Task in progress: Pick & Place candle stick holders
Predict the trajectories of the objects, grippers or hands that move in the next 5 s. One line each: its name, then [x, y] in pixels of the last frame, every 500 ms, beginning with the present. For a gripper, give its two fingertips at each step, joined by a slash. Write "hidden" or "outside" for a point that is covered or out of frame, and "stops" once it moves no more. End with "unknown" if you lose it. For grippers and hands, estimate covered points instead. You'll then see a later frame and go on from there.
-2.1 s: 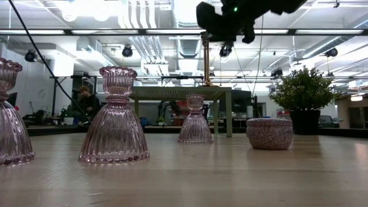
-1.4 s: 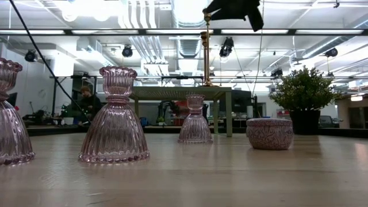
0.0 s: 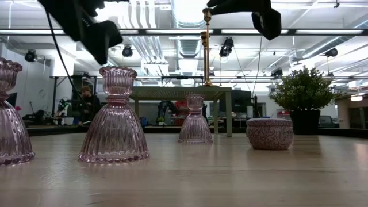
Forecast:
pink glass candlestick holder: [115, 115] [115, 115] [115, 115] [110, 115] [105, 114] [115, 105] [133, 85] [169, 52] [171, 64] [181, 77] [179, 80]
robot's left gripper: [99, 61]/[74, 38] [111, 77]/[88, 53] [118, 71]/[105, 40] [112, 95]/[104, 77] [113, 95]/[106, 82] [116, 84]/[115, 82] [130, 59]/[130, 57] [162, 39]/[162, 37] [165, 52]/[166, 52] [175, 68]/[176, 67] [175, 70]/[176, 69]
robot's right gripper: [209, 8]/[210, 12] [208, 14]/[210, 18] [208, 14]/[210, 18] [208, 16]/[210, 19] [208, 16]/[210, 20] [208, 17]/[210, 20] [208, 16]/[210, 20] outside/[207, 0] outside outside outside

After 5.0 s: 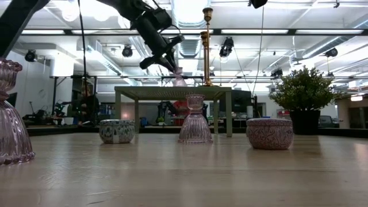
robot's left gripper: [175, 70]/[176, 69] [175, 70]/[176, 69] [175, 70]/[177, 69] [174, 68]/[178, 65] [162, 62]/[166, 59] [163, 38]/[165, 35] [151, 20]/[153, 15] [138, 23]/[139, 17] stops
robot's right gripper: outside outside outside outside outside [202, 28]/[204, 31] [194, 69]/[202, 76] [198, 89]/[204, 93] [198, 94]/[206, 99] stops

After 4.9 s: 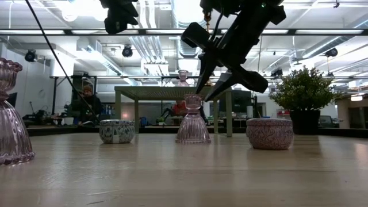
pink glass candlestick holder: [193, 119] [201, 119] [194, 117] [169, 68] [144, 18] [141, 10] [138, 3] [138, 3] [138, 4] [137, 4] [142, 14]
robot's left gripper: [137, 22]/[137, 16] [137, 22]/[137, 16] [138, 23]/[138, 17] [141, 5]/outside outside [150, 0]/outside [153, 2]/outside [155, 1]/outside outside outside [155, 8]/outside
robot's right gripper: [196, 94]/[204, 99] [202, 102]/[208, 106] [201, 99]/[202, 100] [168, 43]/[168, 44] [160, 6]/[161, 6] outside outside outside outside outside outside

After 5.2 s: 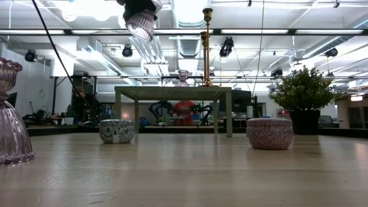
pink glass candlestick holder: [144, 20] [166, 35] [175, 60] [184, 75] stops
robot's left gripper: [156, 17]/[155, 10] [172, 29]/[174, 23] [177, 58]/[180, 54] [186, 70]/[190, 68] [184, 74]/[188, 73] [184, 74]/[188, 72] [181, 77]/[188, 73] [156, 61]/[160, 56] [111, 37]/[102, 20] [76, 16]/outside [19, 8]/outside

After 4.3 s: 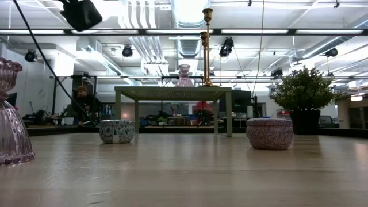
pink glass candlestick holder: [5, 112] [5, 112] [5, 112] [15, 101] [29, 86] [71, 53] [143, 44] [173, 62] [179, 68] [182, 70] [184, 71]
robot's left gripper: [83, 21]/outside [47, 5]/outside outside outside [5, 75]/outside [65, 21]/[61, 20] [145, 23]/[144, 23] [171, 48]/[171, 48] [179, 60]/[179, 60] stops

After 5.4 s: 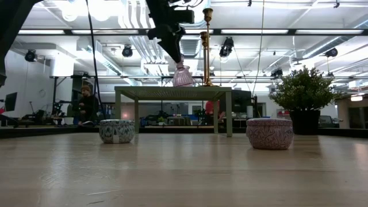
robot's left gripper: [178, 60]/[178, 60] [178, 60]/[178, 60] [179, 60]/[178, 60] [178, 51]/[177, 52] [170, 53]/[169, 54] [165, 72]/[165, 72] [174, 69]/[174, 69] [169, 64]/[169, 64] [146, 44]/[146, 38] [127, 69]/[120, 52] [119, 99]/[110, 89]

